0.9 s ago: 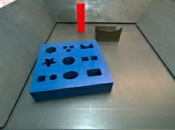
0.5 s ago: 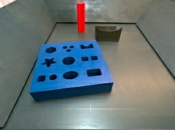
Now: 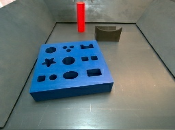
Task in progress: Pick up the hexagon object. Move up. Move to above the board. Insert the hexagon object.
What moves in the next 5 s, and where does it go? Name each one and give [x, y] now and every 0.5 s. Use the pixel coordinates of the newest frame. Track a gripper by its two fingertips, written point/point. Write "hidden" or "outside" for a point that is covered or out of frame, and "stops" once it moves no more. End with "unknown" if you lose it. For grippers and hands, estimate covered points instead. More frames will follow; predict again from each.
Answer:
red hexagonal peg: [81, 17] [81, 17] [80, 17] [80, 17] [79, 17] [80, 12] [79, 3] [78, 0] stops
gripper: [92, 3]/[75, 3] [90, 10]/[74, 10] [84, 12]/[77, 12] [84, 11]/[77, 11] [83, 11]/[76, 11] [84, 6]/[76, 6] outside outside outside outside outside

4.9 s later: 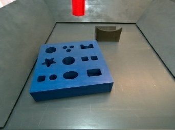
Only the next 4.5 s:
red hexagonal peg: [78, 0] [75, 1] [72, 1] [61, 14] [52, 24] [47, 28] [47, 30] [52, 29] [53, 31] [57, 39]
blue board with shaped holes: [72, 69] [72, 69] [72, 69] [72, 69] [72, 69] [72, 69] [71, 69] [73, 69] [73, 68] [75, 69]
gripper: outside outside outside [66, 5]/[54, 4] [60, 15]/[48, 15] [54, 21]/[42, 20] [53, 23]/[41, 22] [58, 23]/[47, 22] [60, 25]/[49, 24] [64, 32]/[53, 32]

